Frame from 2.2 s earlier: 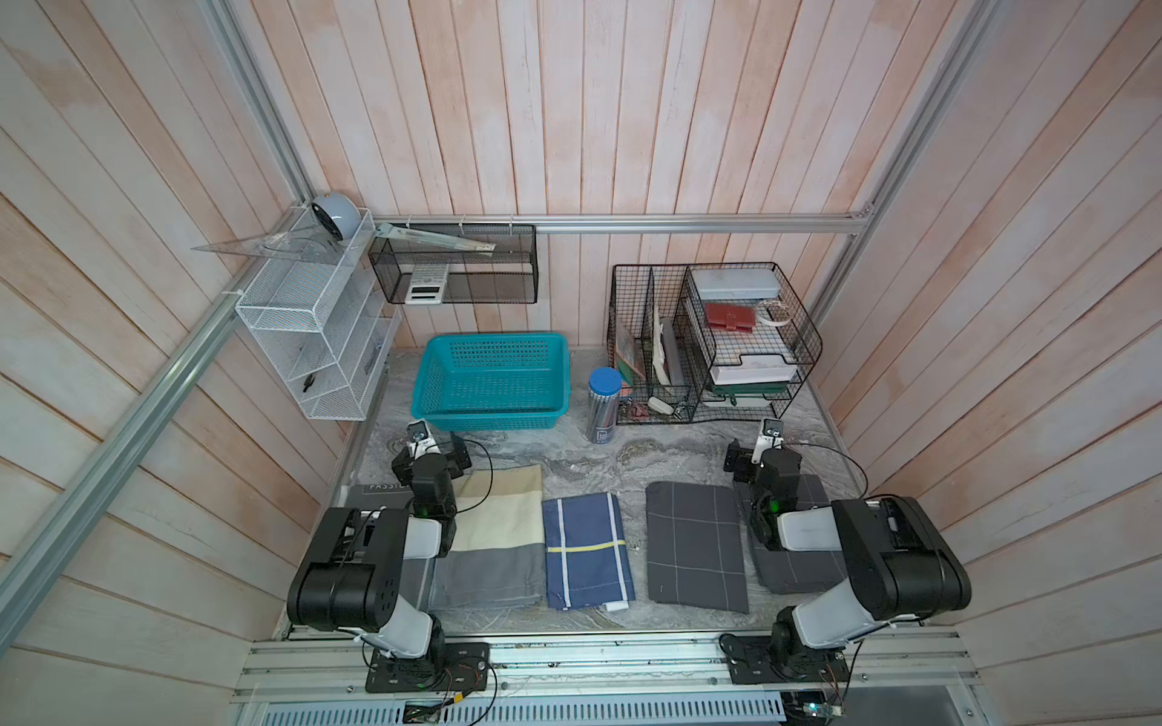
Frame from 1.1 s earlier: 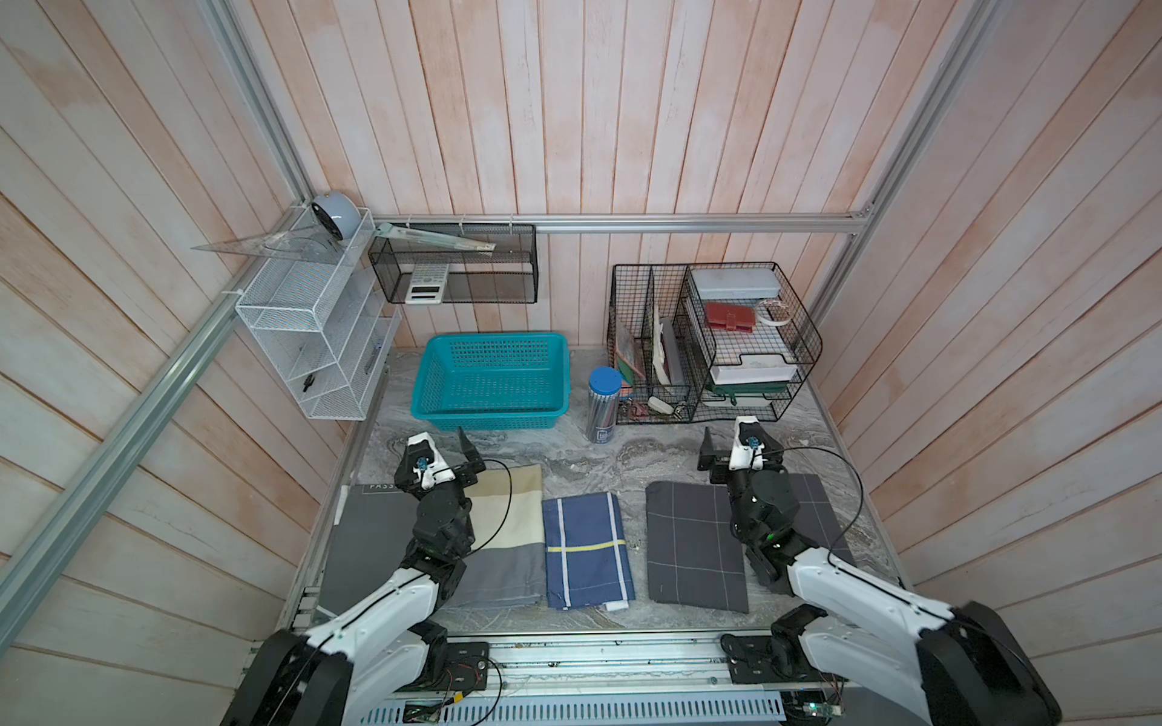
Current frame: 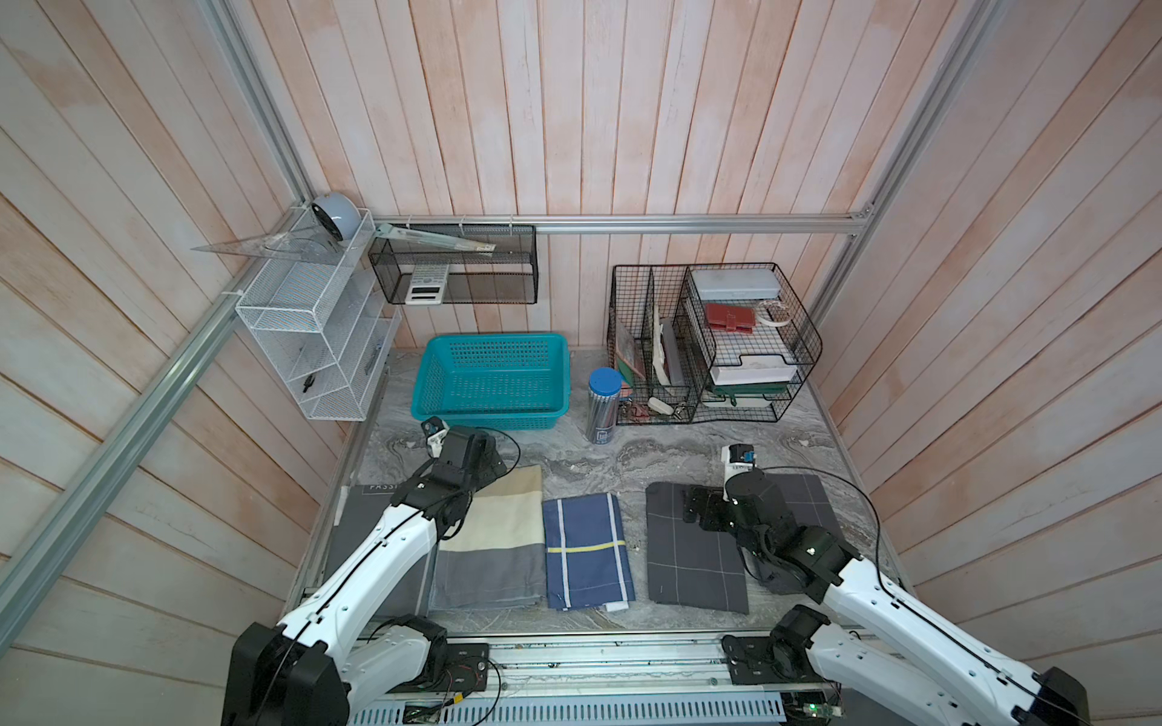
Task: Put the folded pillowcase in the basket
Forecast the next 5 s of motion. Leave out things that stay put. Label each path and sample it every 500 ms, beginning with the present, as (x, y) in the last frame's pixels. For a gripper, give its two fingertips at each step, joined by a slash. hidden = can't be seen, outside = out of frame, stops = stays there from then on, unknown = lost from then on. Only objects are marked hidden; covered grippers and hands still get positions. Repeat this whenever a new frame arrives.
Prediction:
teal plastic basket: (492, 379) (492, 379) (496, 388) (503, 402) stops
robot's left gripper: (449, 478)/(491, 454) (485, 403)/(526, 388) (512, 414)/(552, 406) (529, 429)/(570, 422) (526, 425)/(567, 414) (454, 441)/(498, 420) (456, 476)/(499, 455) (498, 480)/(542, 471) (560, 467)/(602, 478) (579, 470)/(613, 494) (578, 483)/(606, 507)
robot's right gripper: (682, 488)/(726, 491) (679, 482)/(724, 485) (692, 482)/(737, 486) (690, 484)/(735, 488) (678, 488)/(722, 491) (624, 508)/(661, 502) (602, 526)/(629, 519) (608, 499)/(631, 491) (637, 504)/(666, 497) (681, 501)/(712, 500) (681, 502)/(712, 501)

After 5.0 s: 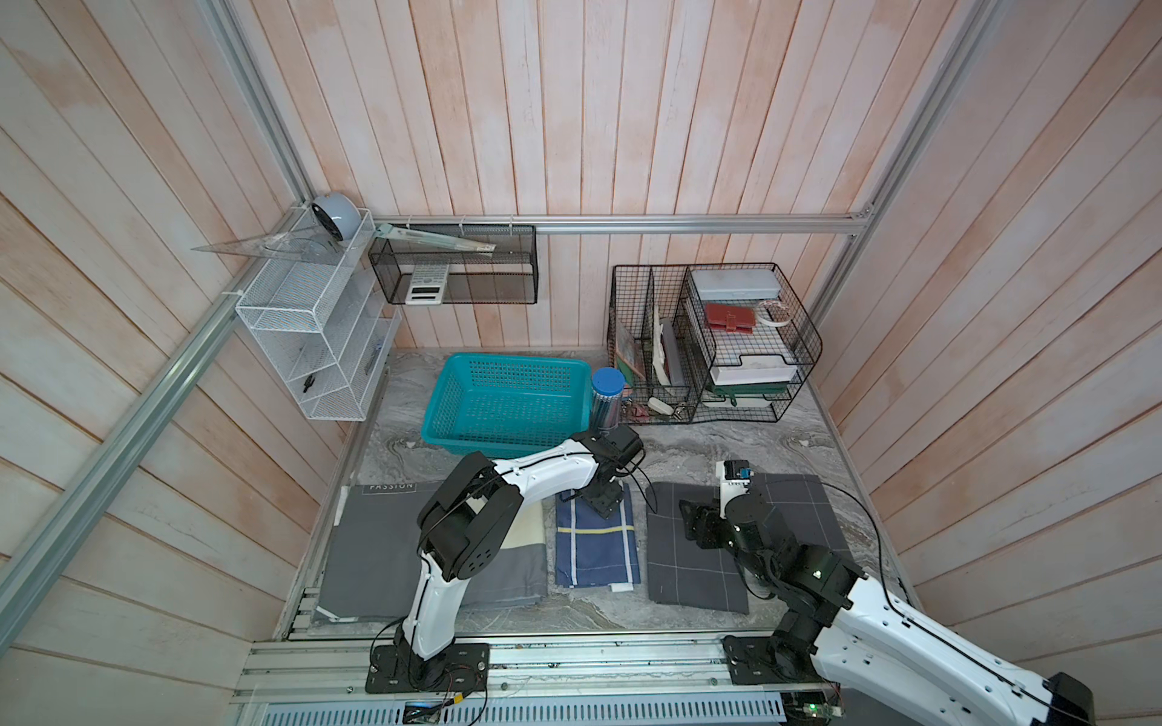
navy striped folded pillowcase: (596, 534) (588, 534) (588, 530) (588, 526) (587, 524) (590, 523) (598, 526) (613, 532) (625, 533) (624, 514) (575, 466)
robot's left gripper: (578, 483)/(606, 507) (589, 500)/(598, 507) (585, 506)/(592, 508) (579, 490)/(590, 490) (580, 489)/(591, 490) (580, 489)/(592, 489) (572, 497)/(588, 497) (569, 489)/(597, 489) (588, 498)/(611, 501) (594, 494)/(595, 494) (539, 447)/(540, 447)
robot's right gripper: (681, 502)/(712, 501) (679, 503)/(711, 503) (677, 506)/(708, 505) (623, 558)/(654, 547) (605, 560)/(634, 548) (613, 555)/(638, 547) (632, 539)/(635, 538) (656, 552)/(658, 551) (667, 558)/(670, 557) (669, 542)/(671, 541) (632, 479)/(635, 478)

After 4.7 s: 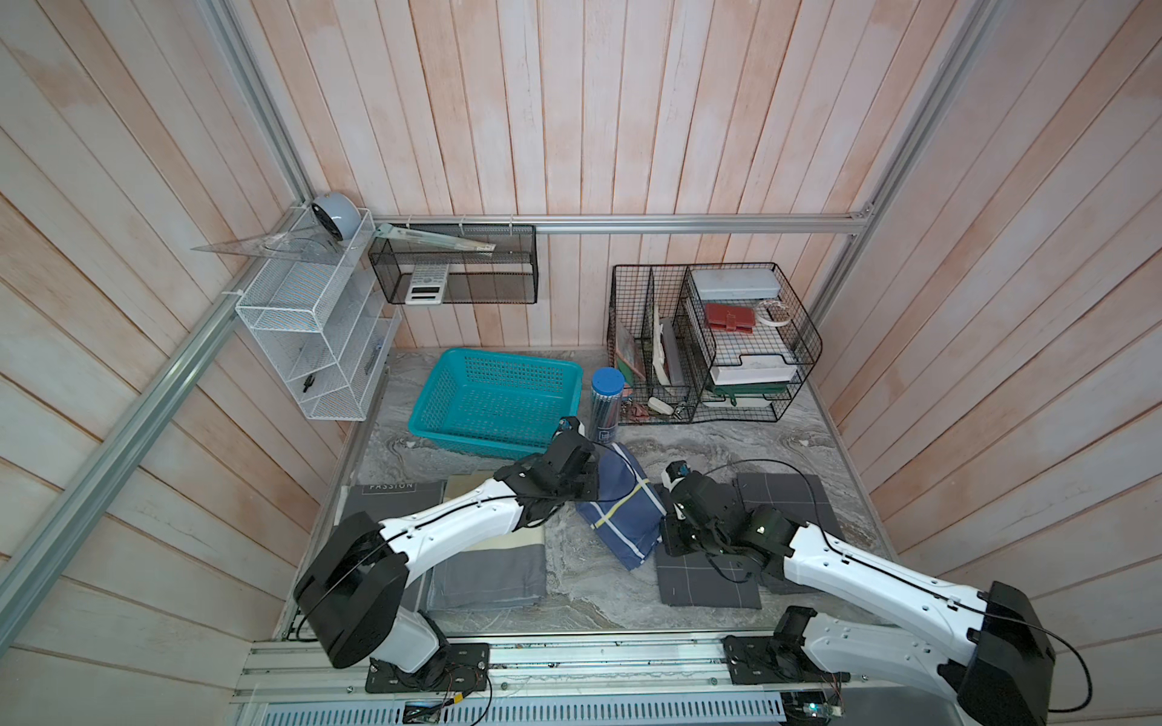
navy striped folded pillowcase: (621, 505) (552, 446) (515, 416) (508, 411) (503, 412) stops
beige and grey folded pillowcase: (490, 539) (490, 539) (490, 539) (490, 539) (490, 539) (490, 539) (490, 539) (490, 539) (490, 539) (502, 538) (525, 537)
robot's left gripper: (589, 476)/(591, 476) (504, 436)/(506, 435) (456, 419)/(457, 418) (458, 402)/(459, 401) (458, 406)/(459, 406) (448, 420)/(465, 409) (422, 407)/(451, 386) (398, 468)/(433, 438) (388, 487)/(428, 453) (401, 486)/(441, 454) (465, 494)/(510, 478)
robot's right gripper: (661, 526)/(664, 526) (607, 451)/(610, 450) (543, 391)/(546, 390) (535, 393)/(538, 392) (531, 410)/(535, 409) (518, 408)/(542, 400) (520, 413)/(551, 396) (545, 538)/(576, 508) (509, 575)/(535, 535) (553, 571)/(580, 534) (595, 551)/(626, 522)

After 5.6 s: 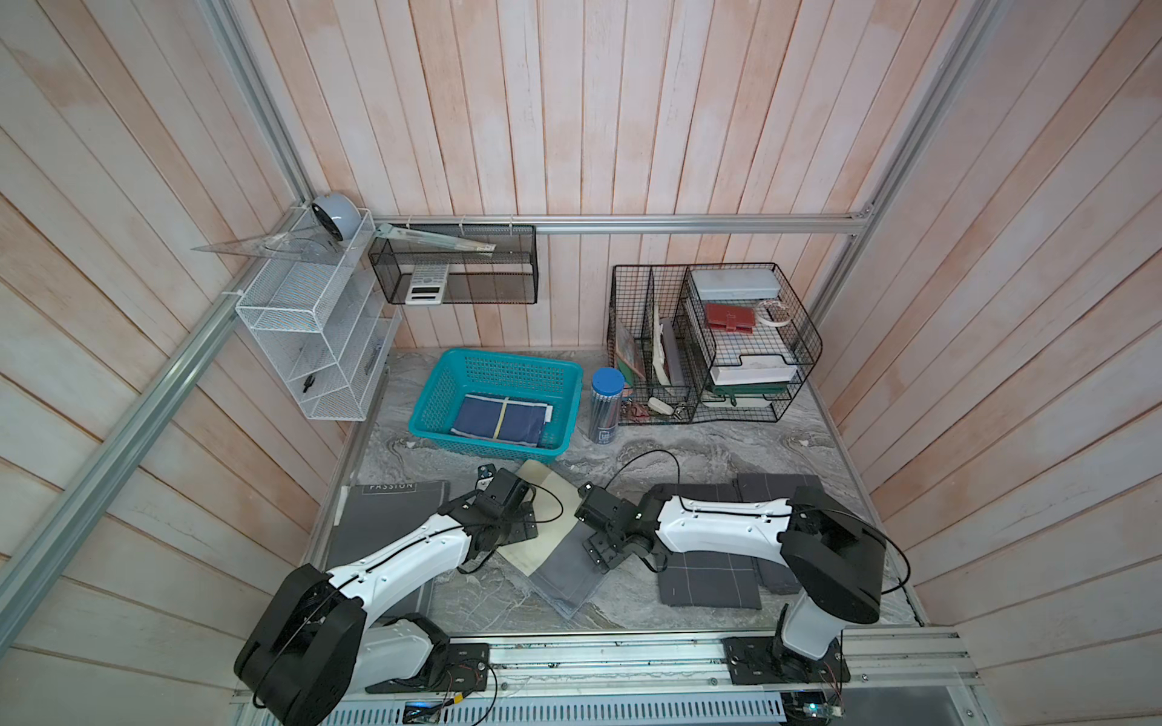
beige and grey folded pillowcase: (550, 535) (552, 521) (548, 521) (548, 521) (550, 521) (541, 519) (514, 466) (494, 400) (497, 387) (496, 396) (498, 404)
robot's left gripper: (484, 532)/(528, 522) (484, 550)/(529, 535) (458, 518)/(501, 497) (472, 520)/(510, 505) (500, 515)/(512, 510) (490, 505)/(491, 504) (455, 461)/(457, 460) (437, 407)/(439, 405) (446, 391)/(447, 390) (450, 393)/(452, 392) (452, 407)/(454, 406)
robot's right gripper: (596, 552)/(625, 528) (601, 521)/(632, 502) (596, 526)/(627, 517) (597, 533)/(626, 531) (599, 529)/(610, 529) (593, 522)/(596, 521) (575, 465)/(578, 464) (544, 389)/(547, 388) (530, 377)/(534, 376) (533, 393)/(536, 392) (535, 401)/(538, 400)

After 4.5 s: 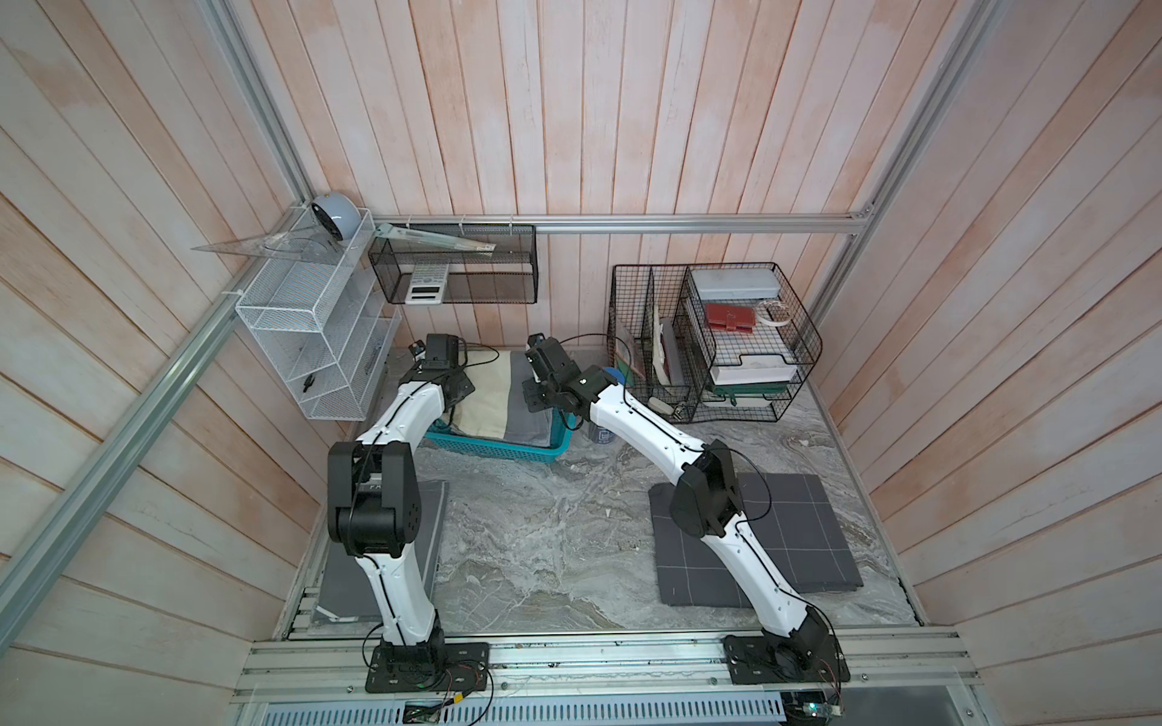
plain grey folded pillowcase: (381, 550) (381, 550) (381, 550) (381, 550) (381, 550) (382, 551) (413, 546) (438, 541) (445, 539) stops
robot's left gripper: (450, 392)/(451, 391) (452, 405)/(454, 404) (446, 411)/(459, 402) (433, 392)/(457, 376) (396, 485)/(431, 448) (400, 555)/(429, 512) (443, 551)/(471, 511) (469, 525)/(498, 487) (372, 504)/(408, 461) (354, 522)/(396, 481) (350, 523)/(394, 481)
robot's right gripper: (532, 391)/(535, 390) (535, 400)/(538, 399) (527, 409)/(550, 404) (523, 395)/(554, 386) (580, 452)/(618, 441) (604, 502)/(641, 492) (606, 496)/(643, 487) (589, 511)/(626, 498) (508, 551)/(540, 520) (497, 581)/(520, 541) (513, 567)/(536, 530)

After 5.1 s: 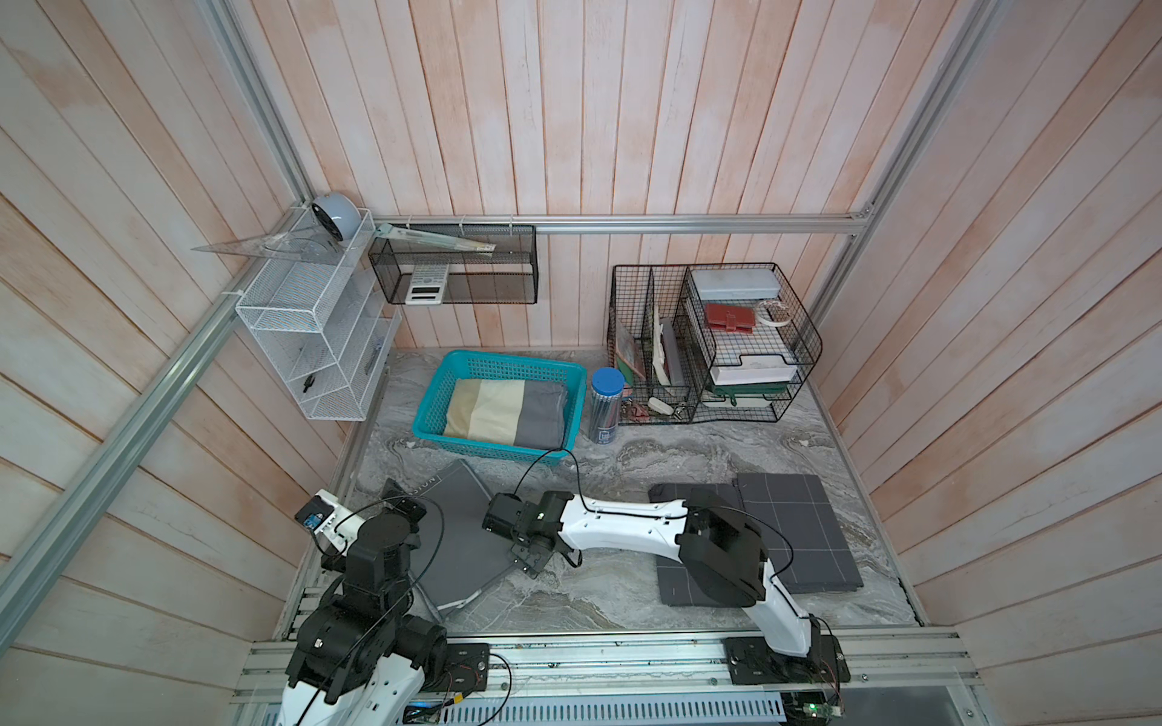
plain grey folded pillowcase: (454, 537) (459, 535) (469, 536) (518, 539) (523, 539) (530, 538) (543, 534) stops
robot's left gripper: (349, 524)/(392, 482) (345, 526)/(389, 483) (342, 529)/(385, 485) (392, 510)/(439, 479) (431, 522)/(475, 498) (469, 540)/(510, 516) (474, 543)/(515, 516) (449, 534)/(488, 507) (480, 525)/(506, 510) (491, 520)/(506, 511) (495, 519)/(503, 514)
robot's right gripper: (527, 558)/(552, 524) (518, 536)/(547, 503) (513, 555)/(539, 519) (589, 527)/(621, 503) (560, 543)/(591, 520) (583, 523)/(616, 509) (590, 511)/(622, 499) (589, 517)/(622, 510) (586, 522)/(614, 520) stops

